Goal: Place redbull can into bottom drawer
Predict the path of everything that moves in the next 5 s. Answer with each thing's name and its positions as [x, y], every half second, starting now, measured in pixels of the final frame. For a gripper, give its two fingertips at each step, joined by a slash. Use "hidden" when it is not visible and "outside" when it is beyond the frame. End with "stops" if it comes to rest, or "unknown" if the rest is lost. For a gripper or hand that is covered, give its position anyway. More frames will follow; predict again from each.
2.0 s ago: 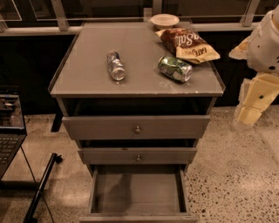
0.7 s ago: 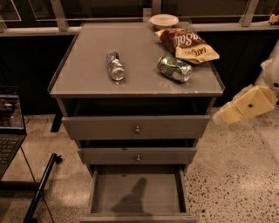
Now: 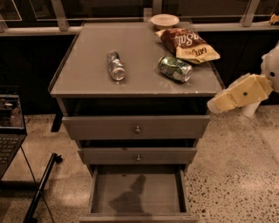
yellow robot gripper: [211, 109]/[209, 104] [199, 101]/[198, 97] [173, 84]/[173, 81] [146, 76]/[147, 73] [135, 73]/[136, 70] [134, 70]/[134, 67] [126, 61]/[127, 57] [116, 51]/[118, 49] [109, 48]/[111, 46] [102, 48]/[106, 45] [99, 50]/[106, 46]

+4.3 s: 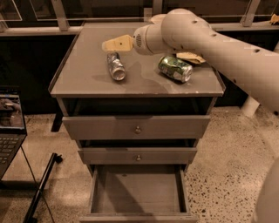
silver Red Bull can: [116, 66] [116, 66] [116, 66] [116, 66] [116, 65] [118, 64] [123, 63] [122, 63] [123, 60] [133, 52] [145, 54]
yellow robot gripper: [103, 47]/[105, 45] [100, 49]/[106, 46] [97, 52]/[107, 46] [95, 56]/[108, 48] [96, 63]/[116, 53] [101, 68]/[123, 57] [111, 67]/[128, 60] [114, 66]/[128, 60] [115, 61]/[127, 56] [123, 52]/[133, 47] [134, 53]/[143, 48]

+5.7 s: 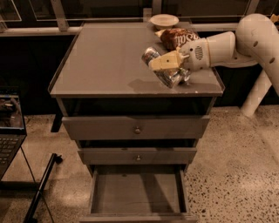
silver Red Bull can: [162, 68] [166, 78] [166, 85] [164, 99] [162, 112] [163, 127] [168, 145] [169, 142] [168, 145] [167, 160] [163, 172]
yellow robot gripper: [150, 66]/[157, 60] [153, 75]/[160, 70] [153, 82]/[160, 77] [151, 96]/[158, 91] [150, 109]/[156, 105] [150, 124]/[157, 120] [157, 140]/[163, 137] [158, 137]/[164, 134] [157, 140]/[163, 137] [158, 155]/[163, 153] [156, 166]/[161, 166]

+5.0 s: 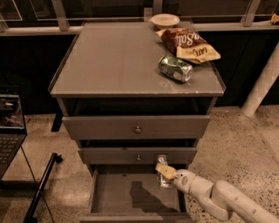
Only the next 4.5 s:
silver Red Bull can: [163, 172] [162, 178] [162, 178] [160, 178] [160, 182] [160, 186] [160, 189] [160, 189] [159, 188] [152, 194]
yellow robot gripper: [156, 166]/[161, 166] [155, 173]/[161, 172] [155, 173]/[161, 172] [154, 173]/[160, 172] [153, 176]/[160, 175] [154, 180]/[160, 179] [154, 183]/[160, 183] [154, 183]/[161, 182] [153, 182]/[160, 182] [150, 178]/[157, 190]

